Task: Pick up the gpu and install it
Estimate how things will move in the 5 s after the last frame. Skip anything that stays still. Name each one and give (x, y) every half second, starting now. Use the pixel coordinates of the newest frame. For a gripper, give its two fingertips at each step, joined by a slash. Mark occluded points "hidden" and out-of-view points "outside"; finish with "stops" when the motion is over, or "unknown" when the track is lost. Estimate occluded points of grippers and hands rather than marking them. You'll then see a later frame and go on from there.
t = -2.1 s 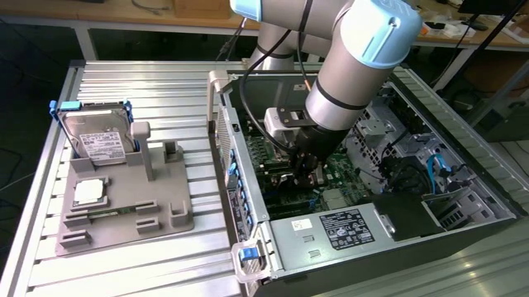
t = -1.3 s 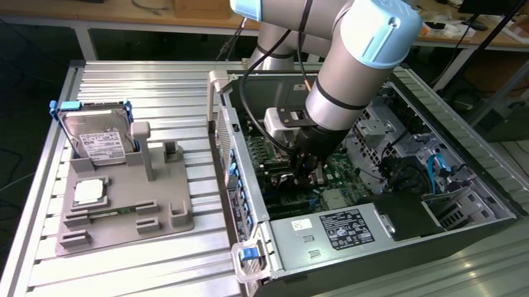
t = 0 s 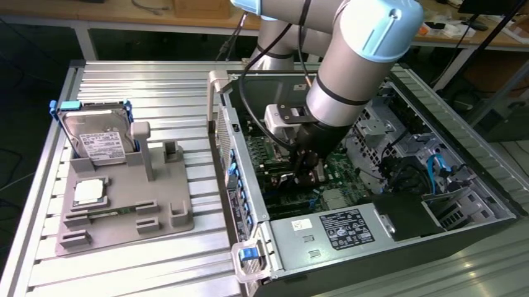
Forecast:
gripper: (291, 170)/(295, 181) (294, 167)/(298, 178) (296, 165)/(300, 176) (296, 165)/(300, 175) (298, 170)/(298, 170) (298, 170)/(298, 170) (298, 170)/(298, 170) (296, 170)/(296, 170) (287, 171)/(287, 171) (278, 172)/(278, 173) (277, 174)/(277, 175)

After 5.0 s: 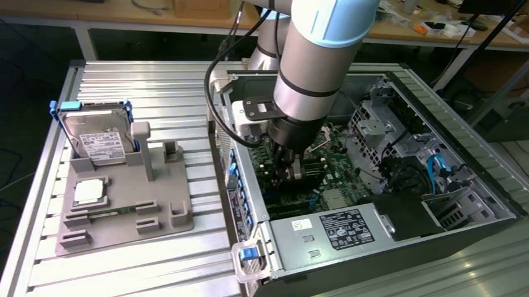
gripper: (277, 174)/(277, 175) (277, 174)/(277, 175) (277, 175)/(277, 175) (276, 176)/(276, 177) (276, 176)/(276, 177) (277, 174)/(277, 174) (279, 172)/(279, 172) (271, 172)/(272, 173) (266, 173)/(266, 173) stops

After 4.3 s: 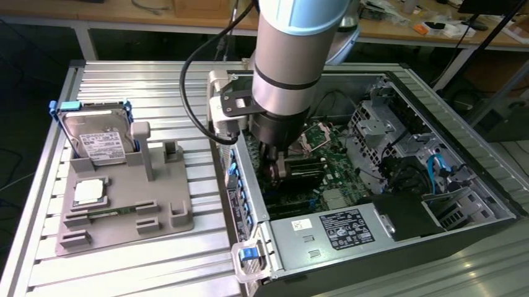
gripper: (266, 172)/(266, 172) (267, 169)/(267, 169) (267, 169)/(267, 169) (268, 167)/(268, 167) (272, 159)/(272, 159) (264, 161)/(264, 161) (260, 163)/(260, 163) (258, 163)/(258, 163) (258, 164)/(258, 164) (256, 165)/(256, 165) (254, 165)/(254, 166)

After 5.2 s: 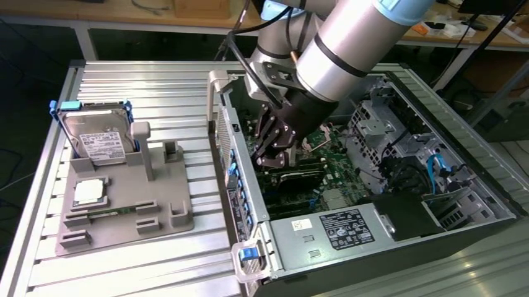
gripper: (254, 165)/(254, 166) (253, 167)/(253, 168) (253, 168)/(253, 168) (253, 168)/(253, 168) (252, 169)/(252, 169) (252, 169)/(252, 169) (256, 169)/(256, 169) (264, 167)/(264, 168) (268, 167)/(268, 167) (273, 166)/(273, 167) (276, 166)/(276, 166)

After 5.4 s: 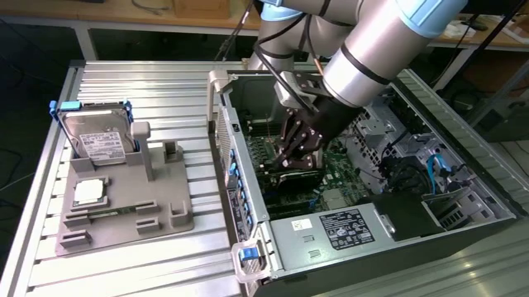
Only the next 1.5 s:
gripper: (278, 167)/(278, 167) (282, 166)/(283, 166) (285, 160)/(285, 160) (288, 159)/(288, 160)

